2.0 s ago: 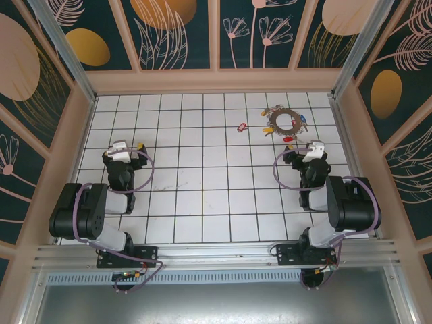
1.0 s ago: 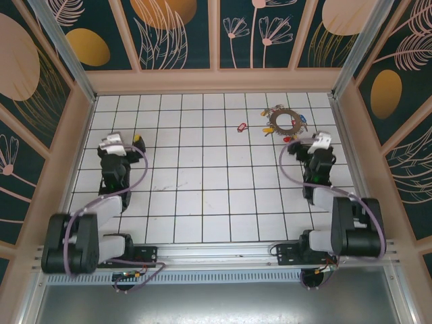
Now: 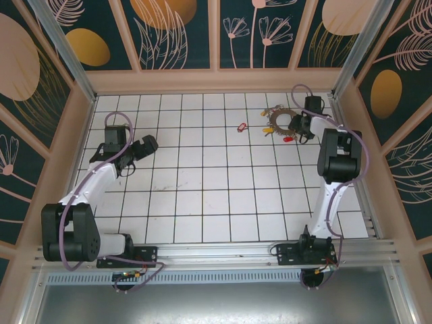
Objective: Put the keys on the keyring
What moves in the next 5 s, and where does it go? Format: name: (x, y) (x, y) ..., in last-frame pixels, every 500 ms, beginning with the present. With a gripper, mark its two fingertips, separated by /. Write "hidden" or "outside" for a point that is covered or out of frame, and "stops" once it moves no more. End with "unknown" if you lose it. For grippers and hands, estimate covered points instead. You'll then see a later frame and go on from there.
metal keyring disc with tagged keys: (286, 122) (259, 144) (233, 166) (207, 188) (203, 191) (199, 194) (195, 196) stops
robot's right gripper: (294, 126)/(304, 131) (290, 130)/(301, 134) (254, 160)/(266, 159) (217, 192)/(227, 185) (212, 174)/(221, 168) (213, 177)/(221, 175) (214, 188)/(218, 181) (216, 190)/(216, 181) (214, 187)/(214, 186) (210, 189)/(210, 186) (210, 186)/(210, 186)

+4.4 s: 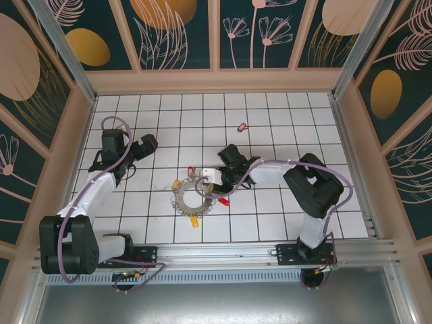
metal keyring disc with tagged keys: (194, 198) (194, 195) (197, 191) (205, 186) (200, 190) (198, 191) (199, 188) (203, 192) (203, 196) stops
robot's left gripper: (134, 150)/(152, 141) (135, 150)/(153, 140) (155, 146)/(168, 151) (186, 174)/(189, 187) (194, 175)/(196, 184) (196, 175)/(196, 176) (195, 175)/(195, 176) (196, 178)/(196, 179) (199, 184)/(199, 185) stops
robot's right gripper: (211, 189)/(211, 186) (210, 187)/(210, 187) (207, 177)/(207, 177) (202, 174)/(202, 174) (199, 176)/(199, 176) (197, 175)/(197, 175) (197, 178)/(197, 170) (211, 174)/(210, 162) (204, 185)/(203, 175) (205, 180)/(204, 175) (208, 182)/(207, 173)

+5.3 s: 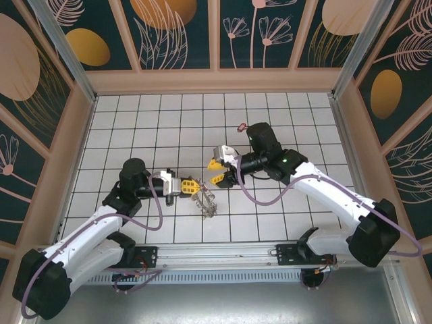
robot's right gripper: (210, 181)/(209, 170) (200, 183)/(199, 181) (200, 181)/(199, 173) (212, 188)/(211, 178) (214, 186)/(215, 174) (210, 187)/(210, 180) (206, 187)/(207, 179) (206, 186)/(207, 179) (209, 181)/(210, 179) (207, 180)/(207, 180) (213, 181)/(213, 178)

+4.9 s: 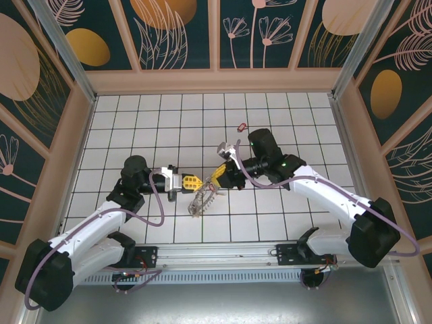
robot's right gripper: (212, 181)/(213, 178) (215, 188)/(215, 178) (211, 190)/(212, 178) (208, 188)/(208, 180) (206, 183)/(206, 183) (209, 187)/(209, 187) (209, 187)/(209, 187) (207, 187)/(207, 187) (212, 188)/(213, 179) (210, 184)/(211, 178) (209, 181)/(210, 180)

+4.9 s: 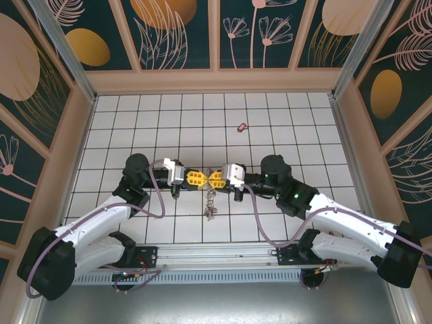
metal keyring disc with tagged keys: (211, 194) (207, 197) (208, 195) (210, 195) (210, 195) (209, 192) (208, 182) (210, 178) (209, 178) (208, 176) (207, 176)
robot's left gripper: (208, 181)/(208, 181) (208, 181)/(208, 182) (208, 180)/(208, 182) (210, 181)/(209, 185) (209, 178)/(209, 184) (209, 181)/(209, 182) (207, 172)/(207, 173) (204, 163)/(205, 164) stops
robot's right gripper: (209, 181)/(210, 179) (210, 182)/(211, 177) (211, 181)/(211, 181) (213, 185)/(213, 184) (212, 183)/(212, 183) (211, 184)/(211, 180) (226, 162)/(243, 140) (265, 123)/(278, 128) (247, 124)/(256, 127) (242, 125)/(248, 128) (239, 128)/(242, 130)

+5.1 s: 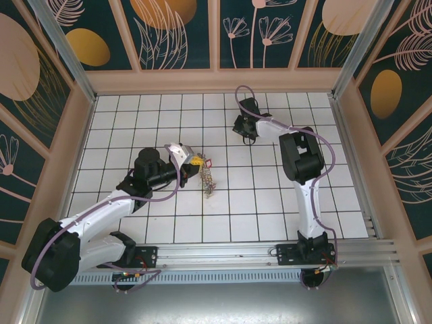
key with red tag: hidden hidden hidden (225, 155) (213, 167) (217, 166) (223, 166) (215, 165) (213, 164) stops
robot's right gripper: (240, 129)/(241, 130) (241, 128)/(241, 129) (244, 133)/(244, 133) (224, 151)/(225, 151) (213, 163)/(213, 163) (219, 162)/(219, 161) (223, 160)/(223, 160) (213, 161)/(213, 161) stops

